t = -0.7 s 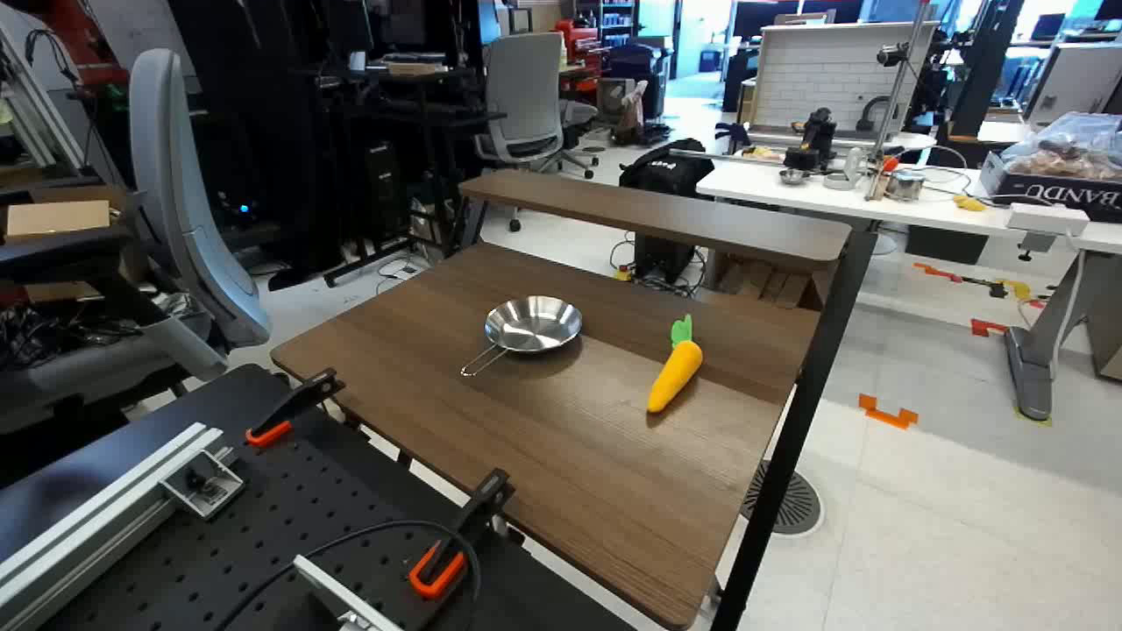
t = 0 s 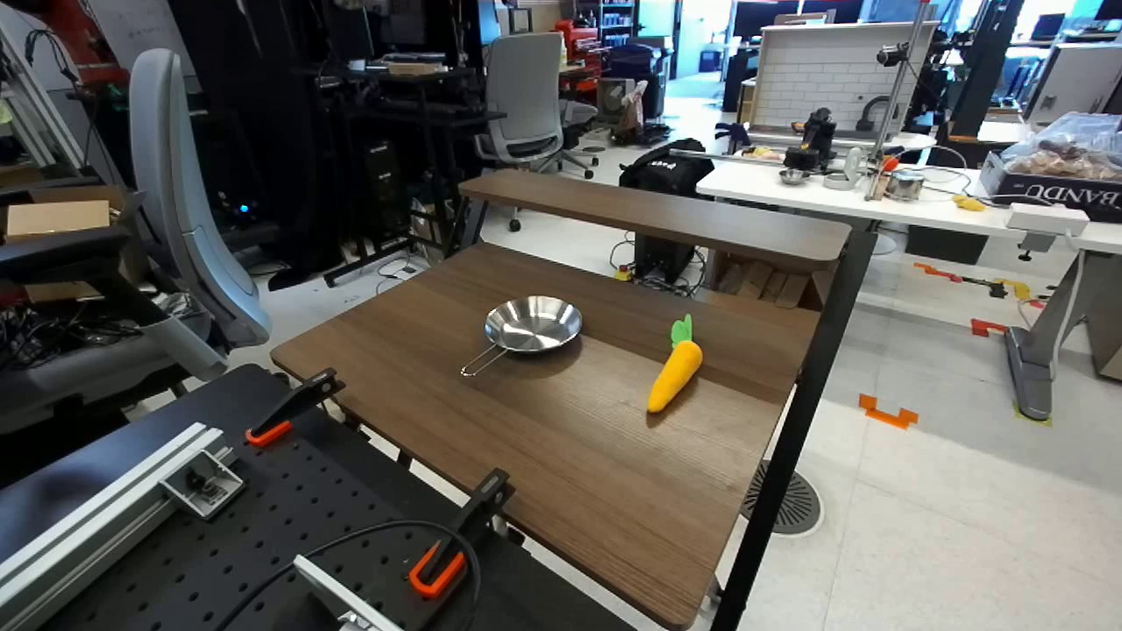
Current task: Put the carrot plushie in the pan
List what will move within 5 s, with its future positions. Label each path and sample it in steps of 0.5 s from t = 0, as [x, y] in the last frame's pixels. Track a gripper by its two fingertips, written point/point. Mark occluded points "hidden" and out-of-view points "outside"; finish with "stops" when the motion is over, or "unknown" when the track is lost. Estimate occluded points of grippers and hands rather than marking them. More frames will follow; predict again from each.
orange carrot plushie: [675, 368] [675, 368] [675, 368] [675, 368] [675, 368] [675, 368] [675, 368] [669, 362] [660, 349] [634, 304] [583, 280]
gripper: [356, 53]/[285, 56] [392, 125]/[321, 119] [499, 231]/[427, 213] [613, 308]/[536, 281] [682, 344]/[605, 319] [727, 357]/[651, 336] [723, 365]/[653, 348] [689, 371]/[655, 362] [676, 352]/[667, 350] [654, 302]/[646, 301] [594, 277]/[586, 276]

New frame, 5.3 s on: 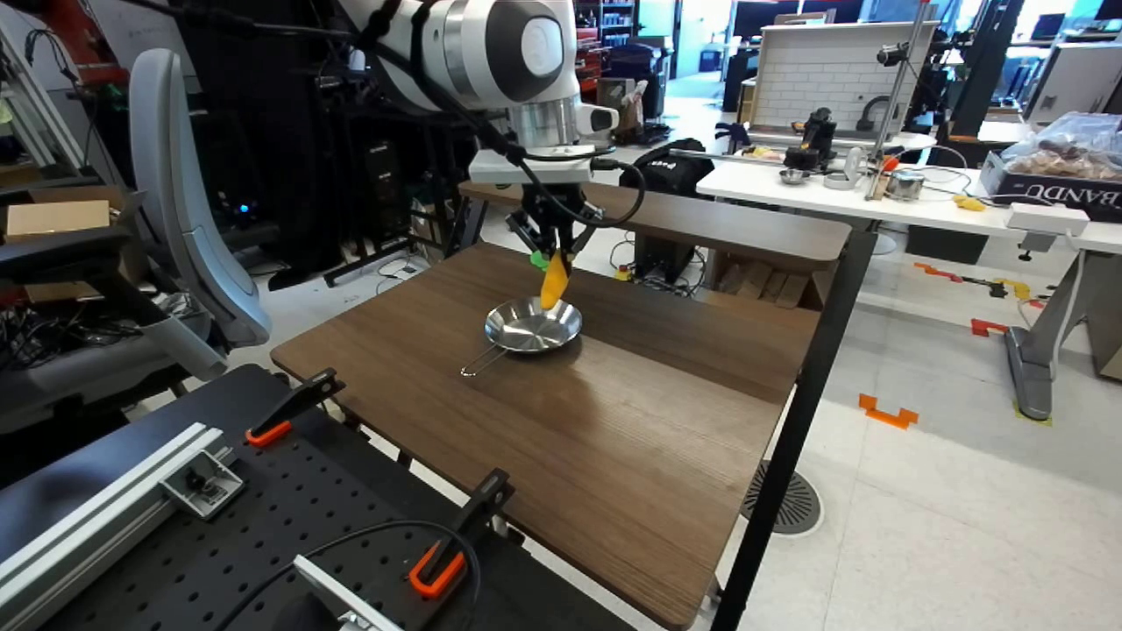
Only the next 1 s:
orange carrot plushie: [552, 277] [533, 286] [533, 314]
gripper: [566, 276]/[559, 276] [548, 282]/[534, 282] [556, 282]/[509, 282]

